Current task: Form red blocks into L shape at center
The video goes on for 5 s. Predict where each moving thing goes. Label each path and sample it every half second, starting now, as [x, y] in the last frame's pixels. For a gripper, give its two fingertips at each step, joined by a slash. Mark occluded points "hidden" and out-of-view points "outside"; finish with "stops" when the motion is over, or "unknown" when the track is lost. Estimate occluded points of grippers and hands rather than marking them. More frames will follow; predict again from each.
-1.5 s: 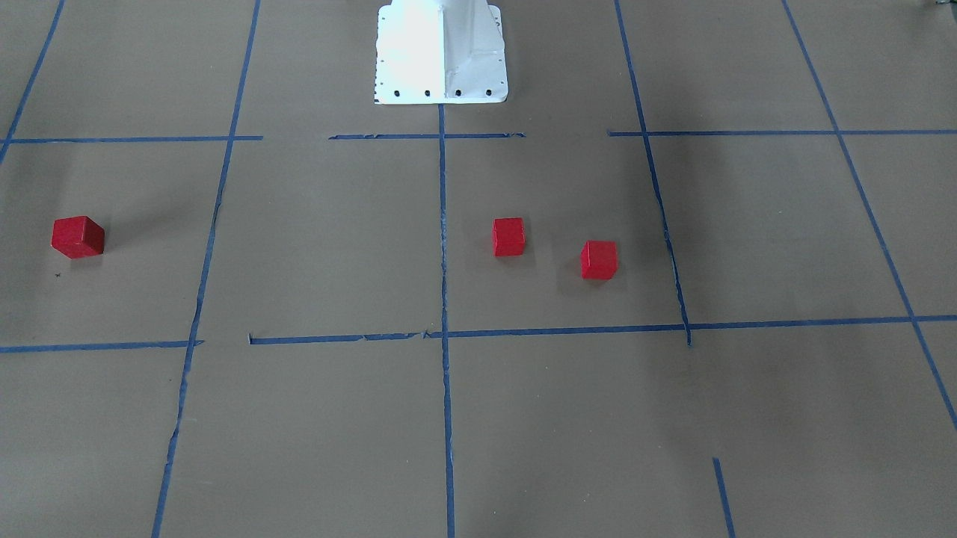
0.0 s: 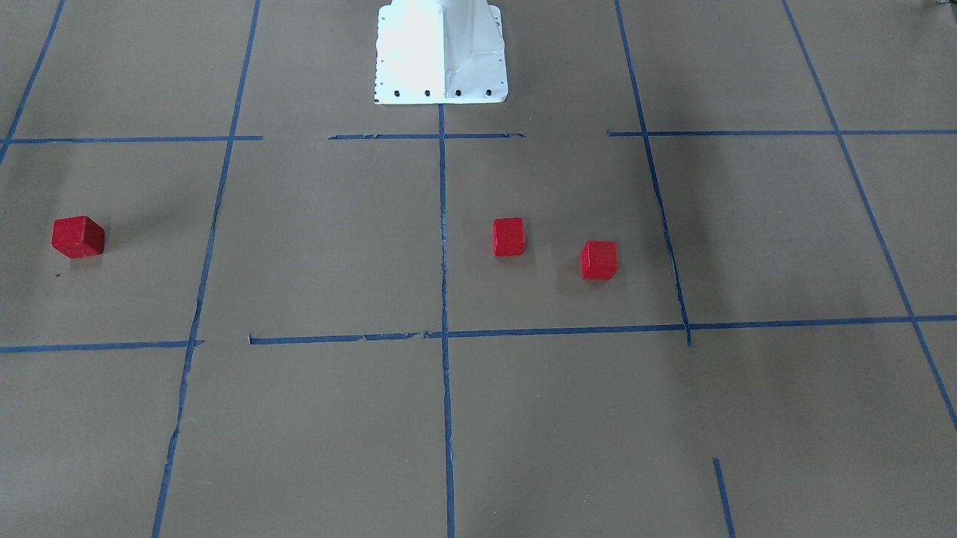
red cube: [78, 236] [78, 236] [78, 236] [78, 236] [78, 236] [78, 236] [78, 236] [78, 236] [167, 217] [256, 197] [378, 202]
robot's left gripper: outside outside outside stops
robot's right gripper: outside outside outside [52, 227]/outside [79, 229]/[24, 241] [86, 225]/[32, 237] [98, 225]/[46, 237] [105, 227]/[59, 238] [142, 217]/[111, 227] [297, 185]/[267, 195] [410, 191]/[381, 197]

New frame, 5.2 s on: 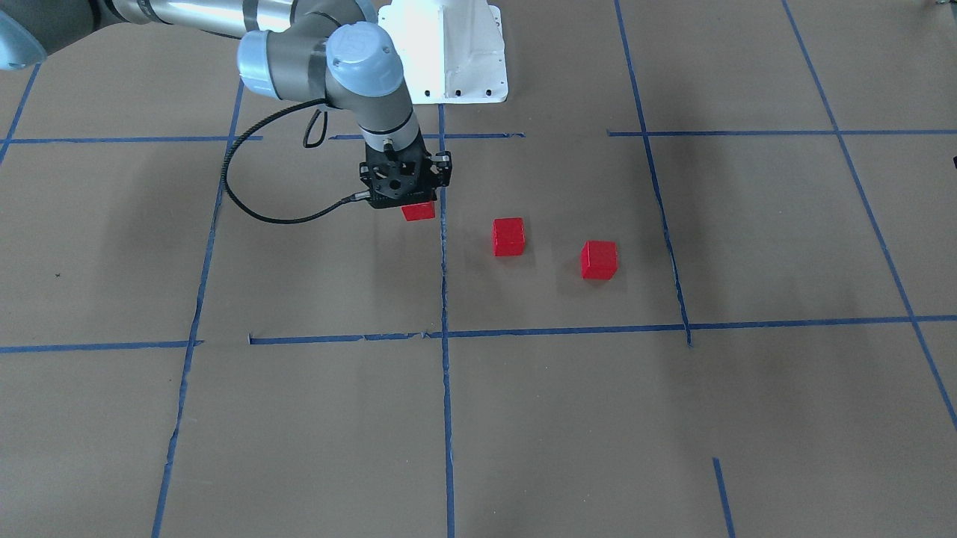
red cube: [419, 203] [429, 201] [439, 199] stops
robot's left gripper: outside/[956, 162] outside/[956, 162] outside/[956, 162] outside outside outside outside/[917, 184] [812, 231]/[762, 214] [611, 215]/[562, 205] [542, 210]/[493, 207] [534, 223]/[485, 223]
robot's right gripper: [431, 197]/[402, 201] [460, 198]/[432, 199] [461, 197]/[433, 197] [460, 197]/[432, 197] [457, 197]/[429, 197] [465, 194]/[416, 195] [446, 187]/[392, 190] [401, 188]/[346, 191] [376, 192]/[322, 195] [351, 191]/[296, 192] [324, 184]/[269, 185]

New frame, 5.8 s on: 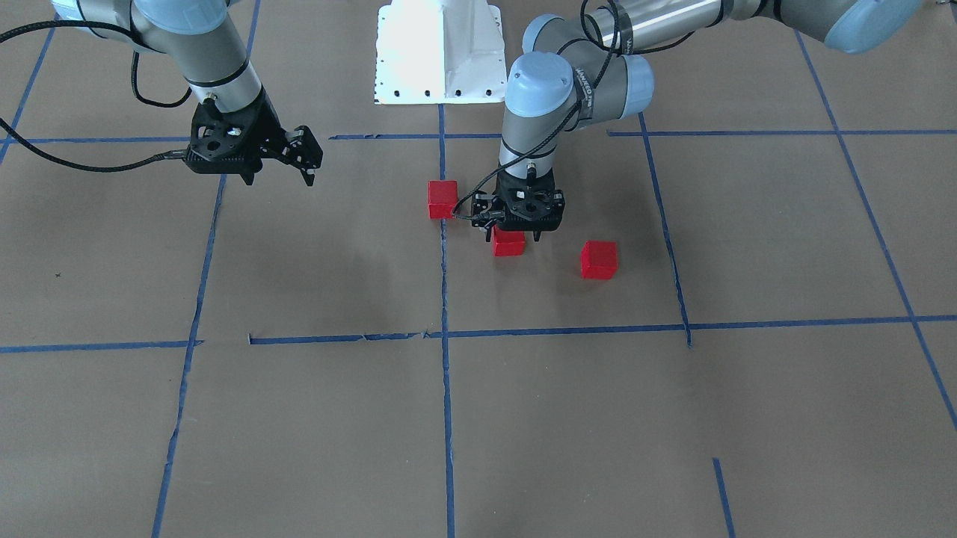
red cube: [508, 236] [494, 237] [479, 238] [467, 236] [458, 227] [452, 223] [447, 218] stops
robot's left gripper: [534, 237]/[489, 238] [524, 242]/[495, 243] [499, 240]/[469, 240] [480, 242]/[450, 241] [473, 233]/[443, 232] [465, 227]/[435, 227] [462, 223]/[432, 223] [461, 221]/[431, 221] [460, 221]/[431, 221] [458, 220]/[429, 220] [463, 218]/[422, 217]

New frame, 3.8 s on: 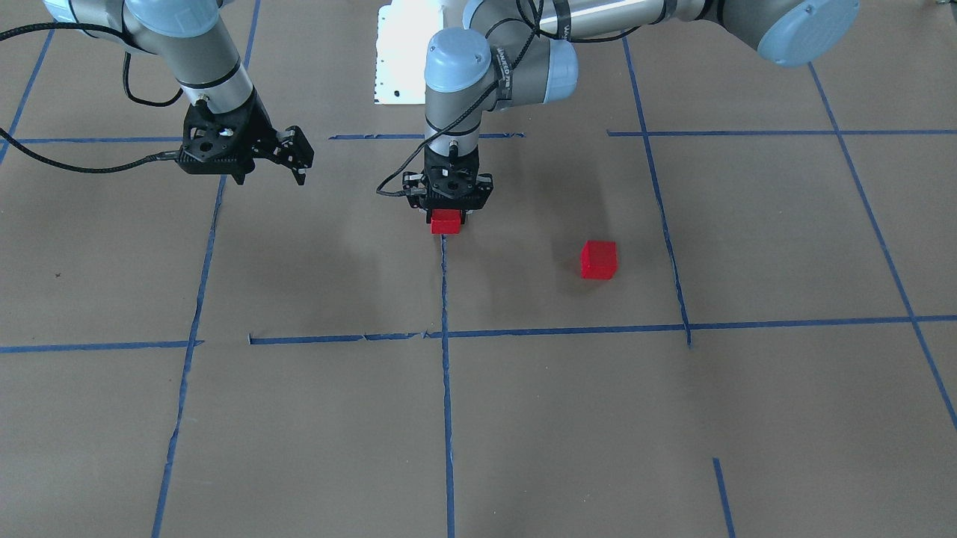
robot's left gripper: [460, 221]/[431, 221] [459, 220]/[430, 220] [462, 220]/[426, 219] [465, 214]/[414, 211] [519, 243]/[464, 239] [605, 263]/[551, 260] [635, 265]/[583, 265] [629, 262]/[578, 262] [623, 258]/[572, 258] [624, 261]/[575, 261] [620, 263]/[579, 263]

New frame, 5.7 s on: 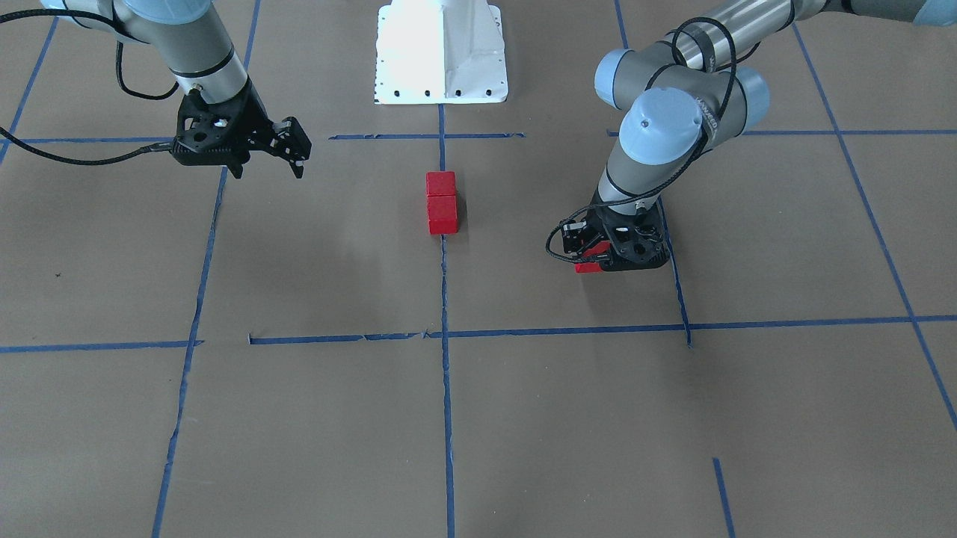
red cube: [592, 254] [568, 232] [541, 219] [514, 211] [494, 207] [485, 208] [477, 209] stops
robot's left gripper: [605, 253]/[576, 259] [585, 227]/[569, 249] [543, 198]/[540, 224] [518, 190]/[521, 216] [493, 197]/[498, 222] [478, 194]/[483, 219] [475, 195]/[479, 220] [477, 200]/[482, 224] [476, 200]/[480, 225] [472, 193]/[479, 229] [468, 187]/[472, 228]

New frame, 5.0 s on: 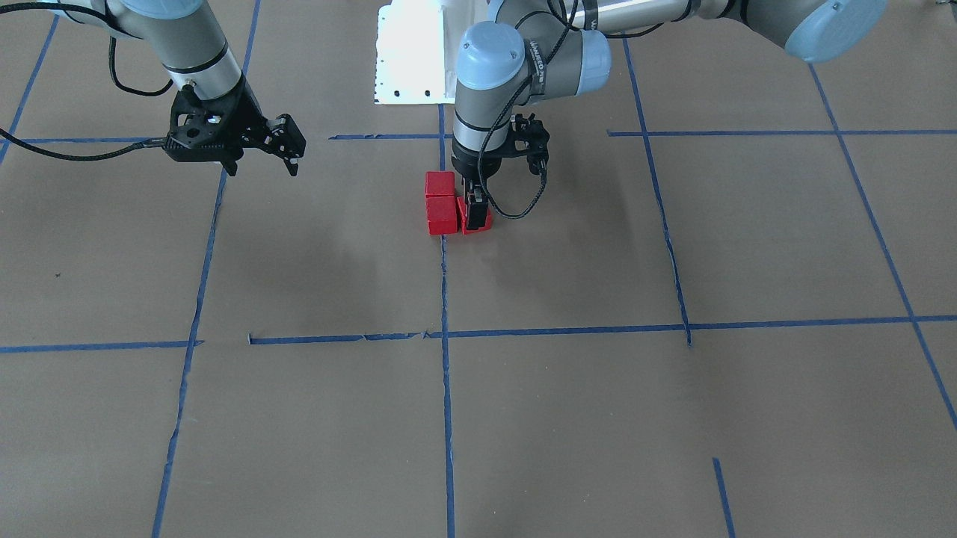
robot's left gripper: [468, 187]/[472, 228] [491, 177]/[485, 219] [584, 183]/[562, 222] [758, 208]/[718, 235] [914, 198]/[864, 206] outside outside outside outside outside/[954, 164] outside/[952, 155]
robot's right gripper: [293, 173]/[237, 173] [277, 179]/[221, 179] [201, 205]/[141, 204] [70, 220]/[5, 219] outside outside outside outside outside outside outside

